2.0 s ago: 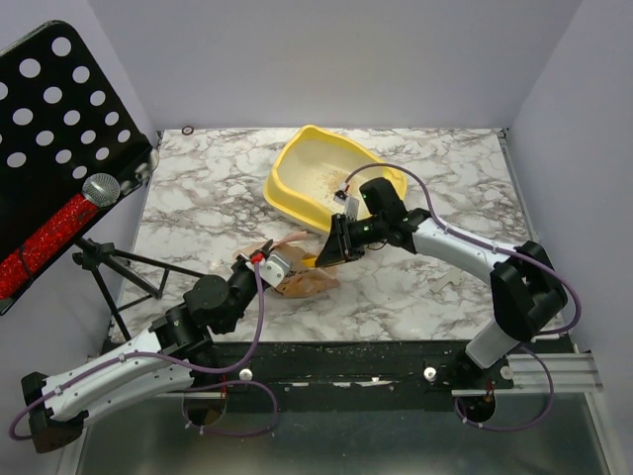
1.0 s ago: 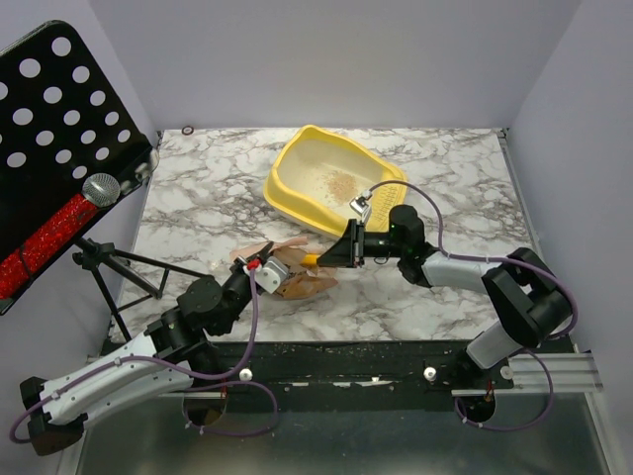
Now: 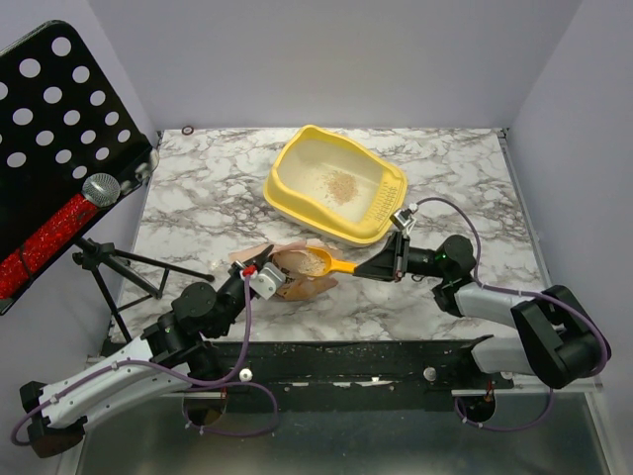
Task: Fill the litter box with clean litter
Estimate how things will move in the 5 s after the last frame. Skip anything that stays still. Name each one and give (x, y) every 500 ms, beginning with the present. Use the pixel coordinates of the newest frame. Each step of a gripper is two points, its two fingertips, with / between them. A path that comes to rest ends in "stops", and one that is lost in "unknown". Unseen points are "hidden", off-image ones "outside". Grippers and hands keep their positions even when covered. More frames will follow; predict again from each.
orange scoop: (333, 264) (339, 266) (345, 264) (348, 262) (350, 254) (351, 237) (353, 198) (358, 182) (370, 168) (373, 175) (369, 207)
robot's right gripper: (355, 269)/(354, 270) (361, 273)/(360, 275) (366, 269)/(366, 271) (374, 272)/(374, 273) (377, 272)/(377, 274) (379, 249)/(379, 253) (371, 208)/(372, 213) (367, 183)/(371, 187) (380, 174)/(387, 176) (380, 178)/(388, 177) (390, 224)/(396, 221)

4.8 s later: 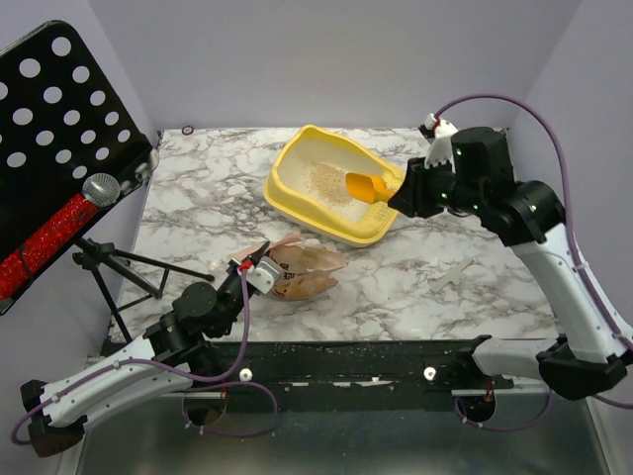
orange scoop: (376, 190) (358, 233) (343, 254) (330, 256) (317, 258) (305, 263) (300, 264) (301, 262) (312, 264) (330, 266) (342, 267)
robot's left gripper: (270, 242)/(270, 242) (270, 242)/(270, 242) (271, 242)/(271, 242) (272, 242)/(272, 242) (272, 242)/(272, 242) (272, 243)/(272, 243) (272, 242)/(272, 242) (270, 242)/(270, 242) (271, 243)/(271, 243) (280, 246)/(280, 246) (290, 247)/(290, 247)
robot's right gripper: (390, 202)/(398, 199) (381, 247)/(386, 243) (367, 258)/(372, 254) (344, 258)/(349, 257) (326, 260)/(331, 260) (310, 270)/(313, 270) (304, 268)/(306, 269) (311, 265)/(312, 265) (328, 270)/(328, 270) (355, 275)/(355, 275) (365, 277)/(366, 278)

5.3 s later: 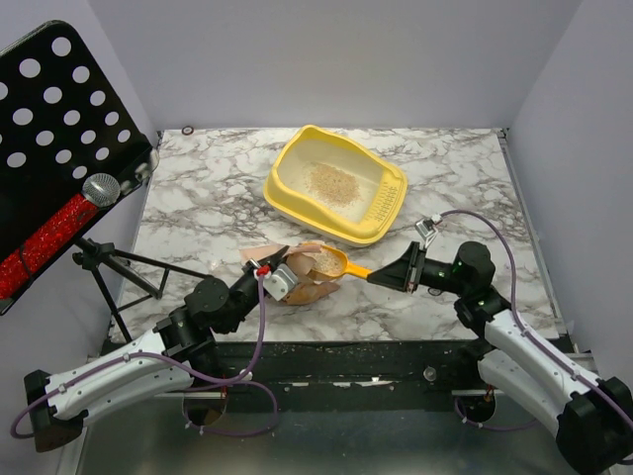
orange scoop: (345, 266) (349, 263) (356, 269) (355, 269) (354, 254) (352, 217) (352, 187) (360, 177) (378, 175) (386, 160) hidden
robot's left gripper: (291, 248)/(291, 248) (292, 249)/(292, 249) (288, 248)/(288, 248) (284, 249)/(284, 249) (273, 247)/(273, 247) stops
robot's right gripper: (369, 276)/(369, 277) (374, 275)/(375, 276) (379, 281)/(379, 283) (379, 282)/(378, 285) (381, 272)/(380, 276) (375, 235)/(375, 239) (368, 198)/(369, 203) (365, 189)/(369, 192) (380, 184)/(386, 185) (380, 176)/(387, 175) (460, 174)/(469, 175)

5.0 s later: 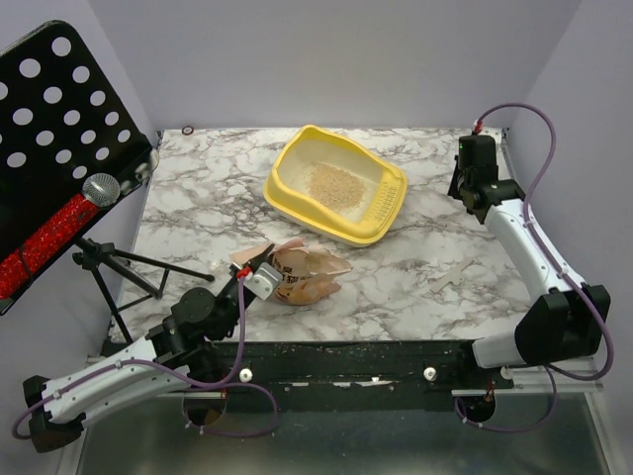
yellow litter box: (334, 185) (334, 185) (334, 185) (334, 185) (334, 185) (334, 185) (335, 183) (337, 175) (340, 167) stops
orange scoop: hidden hidden (446, 198) (455, 213) (452, 209) (449, 204) (447, 201) (450, 203) stops
robot's left gripper: (275, 245)/(275, 245) (275, 245)/(275, 245) (274, 246)/(274, 246) (276, 246)/(276, 246) (272, 246)/(273, 247) (272, 246)/(272, 246) (271, 246)/(271, 246) (273, 244)/(273, 244) (270, 244)/(273, 246) (220, 228)/(234, 238) (228, 244)/(241, 254)
robot's right gripper: (458, 185)/(466, 187) (446, 192)/(453, 194) (434, 206)/(446, 208) (428, 192)/(446, 196) (377, 200)/(396, 197) (365, 243)/(380, 237) (352, 254)/(358, 253) (344, 217)/(358, 218) (356, 217)/(373, 215) (356, 252)/(370, 234) (344, 274)/(346, 246)

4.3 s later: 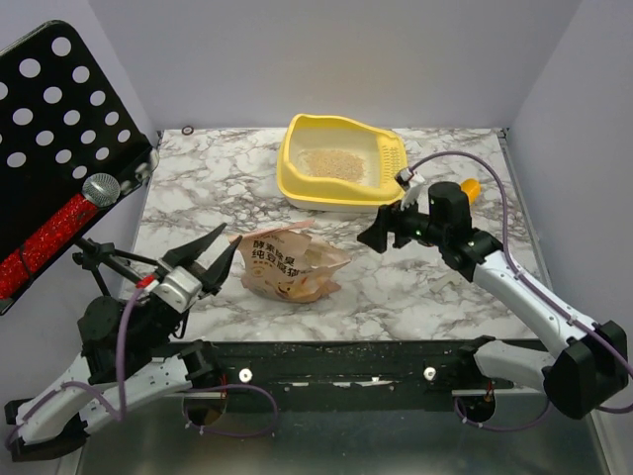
peach printed litter bag: (291, 262) (290, 262) (290, 262) (290, 262) (289, 262) (288, 262) (296, 262) (327, 261) (336, 267) (337, 269) (335, 277)
robot's left gripper: (229, 224)/(242, 234) (223, 242)/(237, 251) (230, 245)/(243, 254) (232, 245)/(246, 254) (232, 244)/(246, 254) (234, 244)/(247, 253) (246, 244)/(258, 253) (276, 244)/(293, 261) (286, 230)/(303, 250) (308, 236)/(316, 258) (316, 245)/(316, 245)
robot's right gripper: (358, 236)/(377, 225) (351, 267)/(356, 241) (336, 272)/(338, 245) (331, 271)/(331, 245) (326, 271)/(326, 247) (324, 260)/(324, 260) (334, 253)/(334, 253) (363, 253)/(363, 253) (372, 262)/(372, 262) stops

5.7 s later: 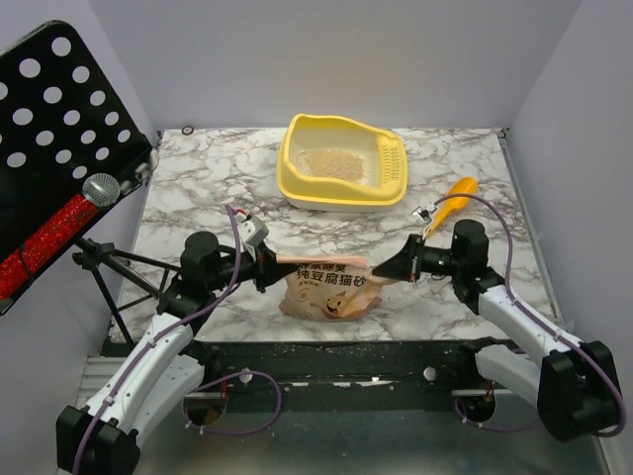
robot's left gripper: (297, 264)/(297, 264) (301, 268)/(301, 268) (294, 291)/(294, 291) (290, 294)/(290, 294) (290, 290)/(290, 290) (290, 291)/(290, 291) (289, 291)/(289, 291) (289, 289)/(289, 289) (289, 287)/(289, 287) (278, 253)/(282, 252) (300, 264)/(304, 268)
robot's right gripper: (374, 270)/(374, 270) (375, 279)/(375, 279) (375, 290)/(375, 290) (375, 287)/(375, 287) (377, 276)/(380, 279) (351, 258)/(356, 249) (336, 302)/(338, 281) (335, 301)/(337, 278) (335, 303)/(337, 284) (341, 299)/(341, 299) (341, 296)/(341, 296)

